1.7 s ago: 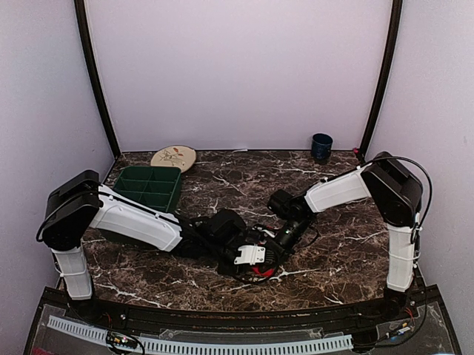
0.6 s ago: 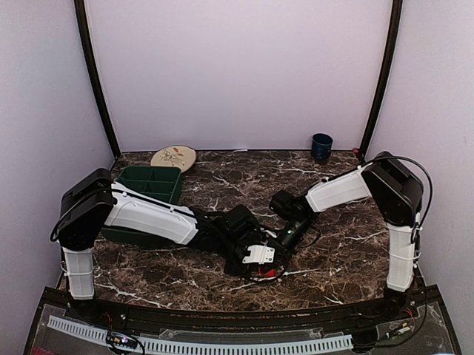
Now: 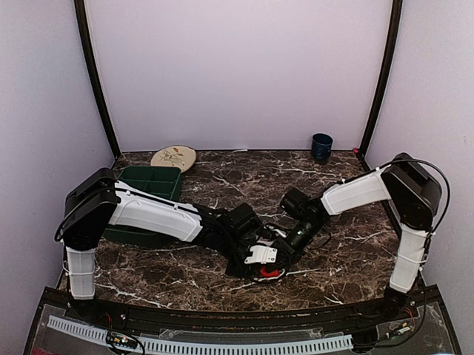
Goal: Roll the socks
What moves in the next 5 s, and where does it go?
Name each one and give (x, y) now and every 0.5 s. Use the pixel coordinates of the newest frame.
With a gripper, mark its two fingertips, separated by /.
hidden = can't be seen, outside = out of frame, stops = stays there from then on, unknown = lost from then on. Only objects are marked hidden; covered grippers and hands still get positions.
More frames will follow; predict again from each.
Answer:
red and white socks: (269, 263) (267, 262) (266, 262) (265, 262) (263, 262) (261, 262) (260, 262) (258, 260) (257, 259) stops
robot's left gripper: (259, 272)/(258, 275) (258, 274)/(258, 277) (258, 274)/(258, 275) (256, 273)/(256, 274) (254, 273)/(255, 274) (253, 273)/(254, 274) (253, 273)/(253, 273) (252, 271)/(252, 272) (250, 269)/(250, 270) (248, 263)/(250, 265) (242, 253)/(244, 254)
robot's right gripper: (267, 270)/(273, 270) (279, 267)/(286, 267) (290, 253)/(298, 250) (287, 262)/(295, 254) (274, 279)/(280, 267) (264, 280)/(269, 267) (263, 282)/(267, 269) (264, 276)/(268, 266) (262, 272)/(262, 269) stops

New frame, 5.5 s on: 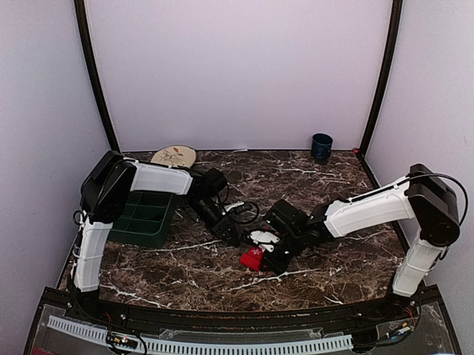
red and white socks: (256, 257) (259, 255) (264, 259) (267, 262) (268, 262) (268, 262) (269, 263) (269, 263) (271, 265) (269, 270) (258, 272)
robot's left gripper: (235, 244)/(238, 246) (240, 240)/(243, 246) (245, 247)/(246, 259) (252, 251)/(251, 264) (256, 263)/(253, 275) (261, 261)/(258, 274) (261, 264)/(258, 276) (263, 266)/(262, 273) (267, 271)/(266, 274) (260, 279)/(259, 282) (248, 279)/(248, 281)
robot's right gripper: (262, 268)/(262, 267) (264, 266)/(264, 265) (268, 271)/(268, 271) (269, 274)/(270, 274) (270, 274)/(271, 274) (271, 274)/(271, 274) (271, 275)/(271, 275) (271, 275)/(271, 275) (271, 272)/(275, 272) (273, 267)/(279, 267) (282, 255)/(291, 253)

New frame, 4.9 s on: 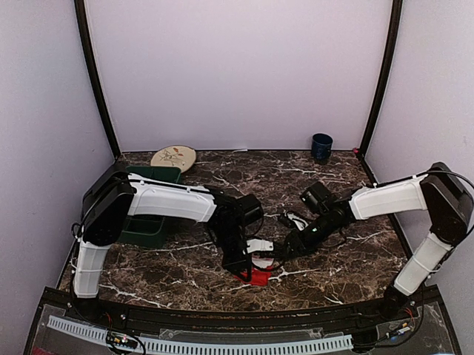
robot's left gripper: (248, 279)/(248, 281) (248, 283)/(248, 284) (247, 282)/(248, 283) (247, 282)/(248, 282) (248, 282)/(248, 282) (248, 282)/(249, 282) (249, 283)/(249, 284) (249, 284)/(249, 284) (244, 275)/(246, 276) (238, 266)/(241, 268) (226, 249)/(230, 253)
robot's right gripper: (280, 257)/(289, 256) (284, 254)/(293, 249) (282, 269)/(290, 260) (263, 283)/(268, 270) (259, 289)/(263, 275) (258, 289)/(261, 273) (259, 287)/(262, 273) (259, 282)/(260, 280) (259, 281)/(260, 278) (259, 279)/(261, 276) (263, 276)/(265, 273)

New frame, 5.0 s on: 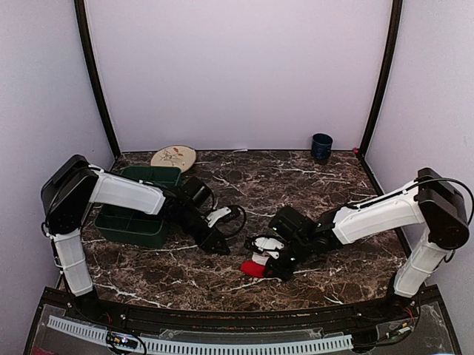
red and white socks: (256, 265) (261, 266) (262, 269) (262, 268) (263, 268) (265, 269) (266, 270) (263, 269) (258, 269) (254, 269) (253, 269)
robot's left gripper: (225, 249)/(229, 253) (241, 257)/(244, 269) (246, 254)/(247, 268) (251, 266)/(249, 281) (251, 268)/(249, 283) (256, 268)/(253, 282) (260, 274)/(258, 282) (261, 275)/(260, 279) (253, 273)/(252, 276) (246, 275)/(246, 278) (248, 276)/(248, 277)
robot's right gripper: (264, 275)/(266, 273) (265, 277)/(266, 276) (266, 280)/(267, 279) (266, 279)/(267, 278) (266, 279)/(267, 279) (266, 280)/(267, 280) (267, 281)/(268, 281) (267, 277)/(272, 275) (272, 267)/(278, 265) (282, 252)/(289, 248) (279, 265)/(287, 257)

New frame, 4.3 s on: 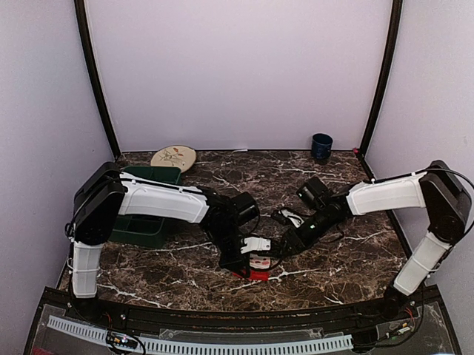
robot's left gripper: (247, 274)/(247, 277) (248, 276)/(248, 278) (247, 276)/(247, 277) (246, 278)/(247, 279) (246, 278)/(247, 278) (246, 277)/(247, 277) (246, 277)/(247, 277) (245, 275)/(246, 275) (241, 267)/(243, 267) (231, 266)/(233, 267) (217, 254)/(220, 258)
robot's right gripper: (277, 256)/(284, 253) (282, 257)/(290, 251) (276, 273)/(283, 263) (263, 277)/(268, 265) (258, 283)/(262, 270) (256, 284)/(259, 271) (257, 282)/(258, 270) (255, 276)/(256, 274) stops

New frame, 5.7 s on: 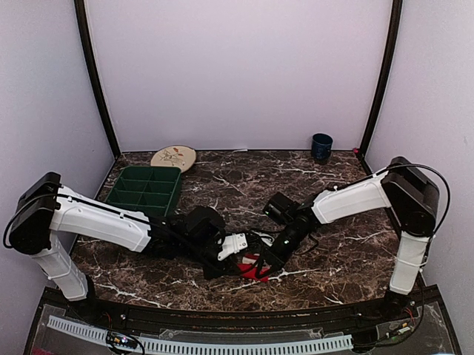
red and white socks: (253, 268) (254, 270) (255, 272) (257, 272) (257, 272) (257, 272) (258, 272) (262, 273) (265, 274) (261, 275) (257, 281)
robot's left gripper: (237, 261)/(239, 271) (243, 266)/(243, 277) (246, 272)/(245, 284) (248, 270)/(247, 281) (250, 269)/(248, 281) (251, 267)/(249, 279) (252, 269)/(250, 279) (256, 274)/(255, 278) (258, 277)/(258, 280) (255, 280)/(254, 283) (251, 286)/(251, 289)
robot's right gripper: (257, 277)/(258, 276) (259, 279)/(260, 278) (261, 280)/(261, 279) (260, 280)/(261, 279) (260, 280)/(261, 280) (260, 280)/(261, 280) (260, 281)/(261, 281) (263, 280)/(265, 280) (267, 275)/(271, 275) (273, 268)/(279, 267) (287, 261)/(295, 260)

